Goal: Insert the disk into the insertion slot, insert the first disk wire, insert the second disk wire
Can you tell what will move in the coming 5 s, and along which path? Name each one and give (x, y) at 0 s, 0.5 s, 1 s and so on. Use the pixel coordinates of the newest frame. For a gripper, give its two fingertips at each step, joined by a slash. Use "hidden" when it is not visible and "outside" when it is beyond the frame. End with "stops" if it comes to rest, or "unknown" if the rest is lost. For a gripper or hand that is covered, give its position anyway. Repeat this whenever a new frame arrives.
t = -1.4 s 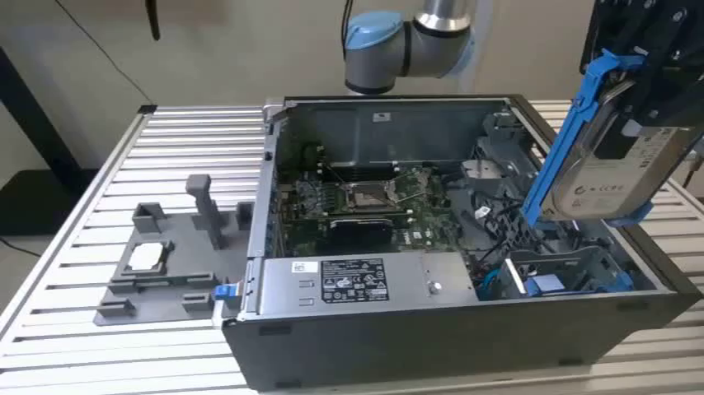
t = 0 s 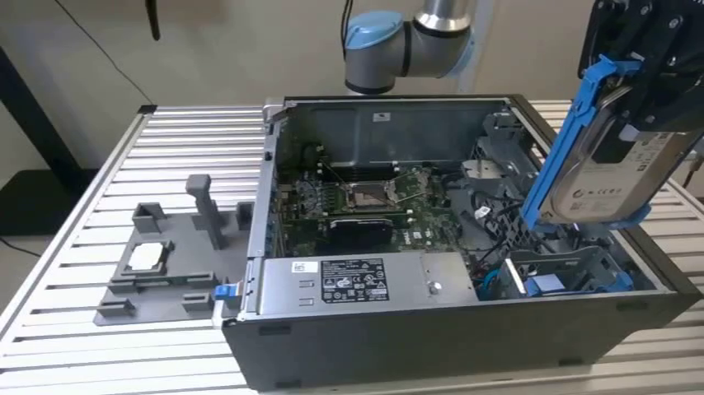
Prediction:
hard disk in blue caddy: (618, 156) (616, 161) (614, 166) (611, 172) (609, 177) (606, 182) (603, 188) (601, 194) (601, 201) (600, 205) (598, 209)
gripper: (586, 143)/(602, 160) (585, 151)/(600, 167) (582, 156)/(597, 172) (580, 158)/(595, 175) (580, 162)/(594, 179) (577, 168)/(591, 185) (574, 174)/(588, 191) (572, 181)/(586, 198) (573, 188)/(587, 205) (576, 191)/(590, 208) (575, 194)/(589, 212)

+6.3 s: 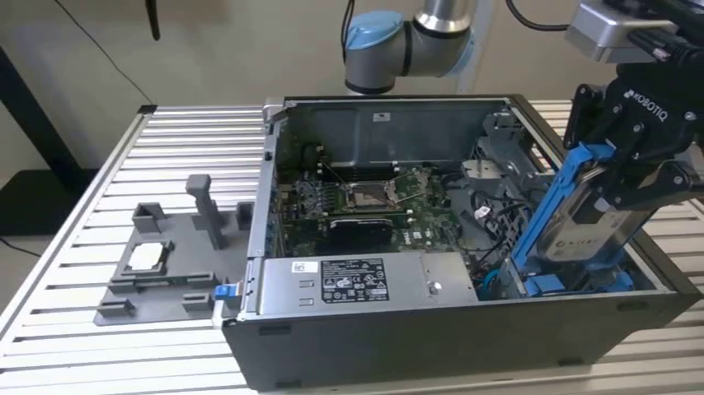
hard disk in blue caddy: (593, 218) (590, 224) (587, 229) (584, 234) (580, 240) (577, 244) (575, 247) (553, 284) (543, 300) stops
gripper: (568, 201)/(580, 219) (566, 206)/(578, 223) (563, 212)/(575, 229) (559, 218)/(570, 235) (555, 224)/(566, 241) (552, 229)/(562, 247) (551, 230)/(562, 247) (550, 229)/(563, 249) (550, 226)/(565, 249) (558, 213)/(574, 237) (566, 204)/(583, 227)

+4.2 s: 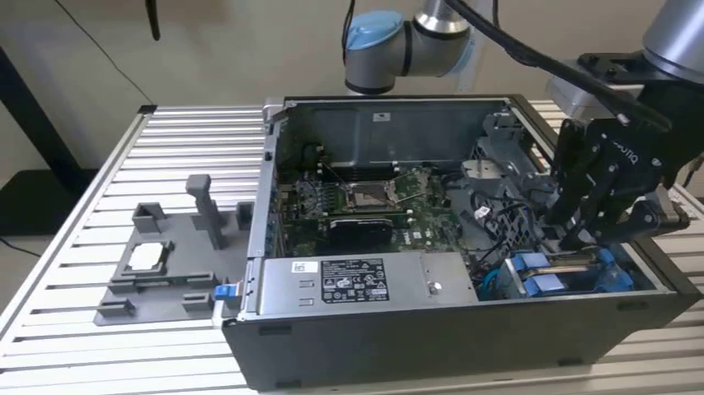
gripper: (553, 222)/(568, 245) (562, 207)/(578, 231) (572, 203)/(589, 227) (586, 201)/(604, 225) (595, 197)/(613, 220) (593, 196)/(612, 217) (586, 193)/(605, 213) stops

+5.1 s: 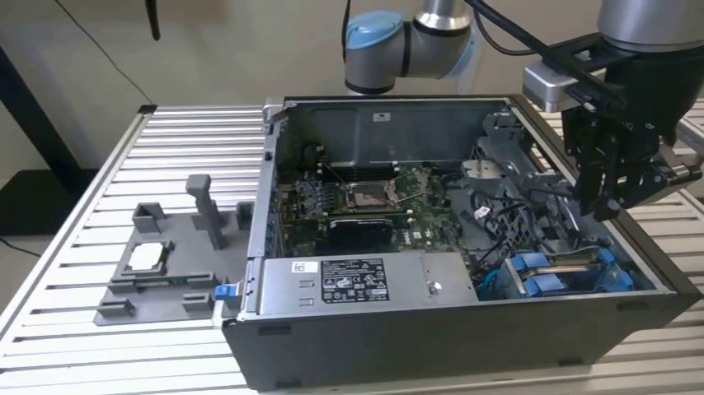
gripper: (583, 197)/(602, 217) (581, 197)/(600, 217) (583, 199)/(599, 215) (588, 204)/(594, 210) (588, 204)/(594, 210) (587, 205)/(593, 211) (586, 208)/(592, 214) (585, 211)/(590, 217) (584, 214)/(590, 220) stops

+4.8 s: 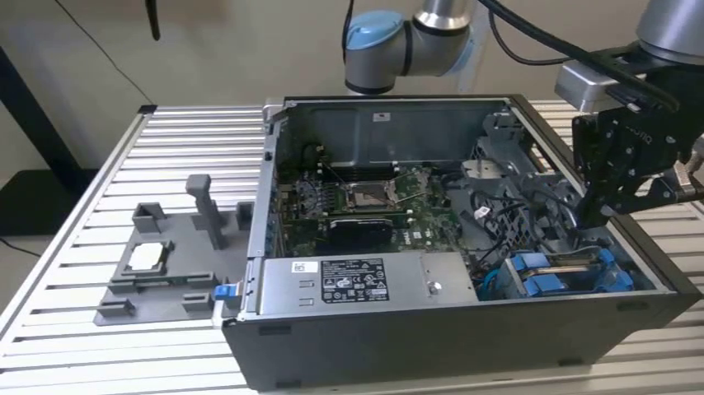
gripper: (584, 218)/(590, 224) (584, 220)/(590, 226) (582, 221)/(588, 227) (580, 221)/(585, 228) (579, 223)/(584, 229) (579, 224)/(584, 230) (584, 225)/(589, 232) (586, 229)/(590, 235) (586, 232)/(590, 238) (586, 234)/(590, 241) (586, 238)/(591, 244)

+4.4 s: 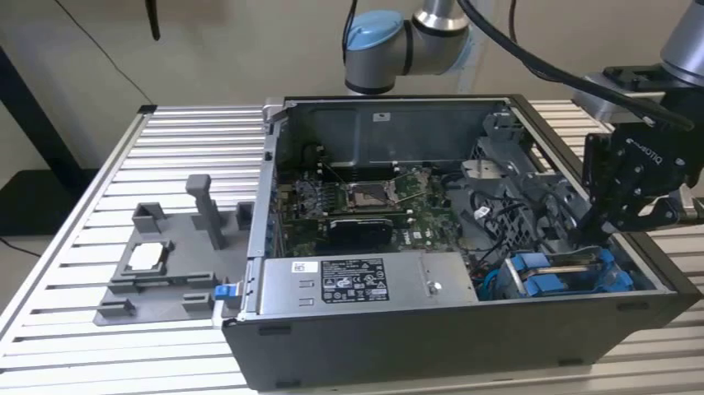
gripper: (586, 234)/(590, 240) (586, 237)/(591, 243) (585, 239)/(590, 246) (583, 242)/(588, 248) (582, 244)/(587, 250) (581, 245)/(586, 252) (581, 246)/(586, 252) (581, 247)/(585, 253) stops

